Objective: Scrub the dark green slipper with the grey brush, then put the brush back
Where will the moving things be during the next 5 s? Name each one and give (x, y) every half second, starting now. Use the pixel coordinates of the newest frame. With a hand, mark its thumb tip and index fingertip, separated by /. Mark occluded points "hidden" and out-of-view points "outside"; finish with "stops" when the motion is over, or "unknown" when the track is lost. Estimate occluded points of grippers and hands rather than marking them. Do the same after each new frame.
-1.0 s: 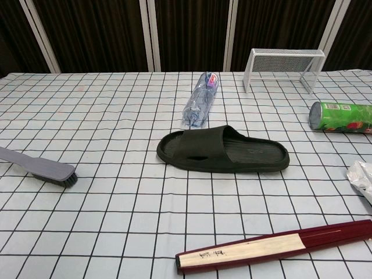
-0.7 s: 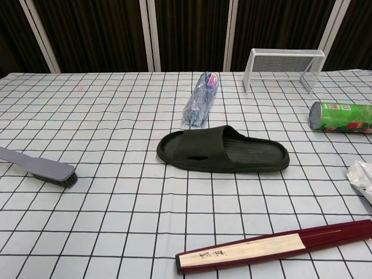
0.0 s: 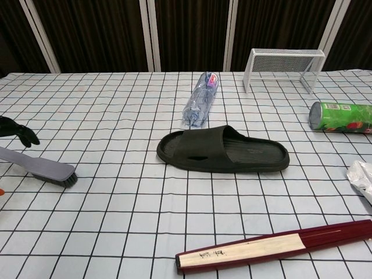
grey brush: (36, 167) (36, 167) (36, 167) (37, 168) (37, 160) (55, 132) (106, 107) (139, 103) (165, 114) (183, 124) (182, 124)
dark green slipper: (221, 151) (221, 151) (221, 151) (221, 151) (221, 151) (221, 151) (221, 151) (221, 151) (221, 151) (226, 159) (225, 163)
left robot hand: (4, 192)/(38, 144) (30, 186)/(58, 148) (40, 183)/(61, 156) (46, 181)/(60, 162) (47, 170)/(59, 153) (66, 140)/(76, 124) (117, 113)/(125, 98) (151, 108)/(157, 94) (178, 116)/(183, 104) (197, 127)/(202, 115) (196, 127)/(202, 116)
right robot hand: outside outside outside outside outside outside (296, 188)/(265, 141) (263, 194)/(233, 154) (257, 208)/(225, 167) (251, 215)/(221, 174) (248, 216)/(215, 180)

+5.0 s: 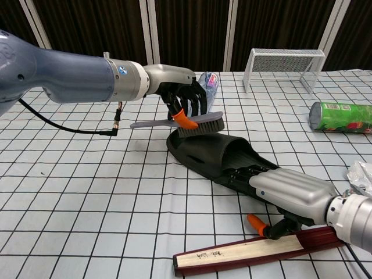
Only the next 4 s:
grey brush: (184, 124) (160, 131) (194, 128) (181, 135) (155, 118) (101, 105) (5, 144) (11, 163) (35, 164)
left robot hand: (198, 126)/(203, 115) (175, 134)/(181, 124) (208, 131)/(214, 120) (194, 138)/(201, 127) (166, 121)/(175, 110) (112, 109)/(124, 96) (4, 152)/(22, 134) (17, 173)/(29, 155) (41, 184)/(70, 130)
right robot hand: (248, 216)/(215, 180) (246, 216)/(213, 183) (246, 215)/(213, 184) (248, 221)/(222, 178) (255, 212)/(228, 176) (301, 183)/(261, 139) outside outside outside

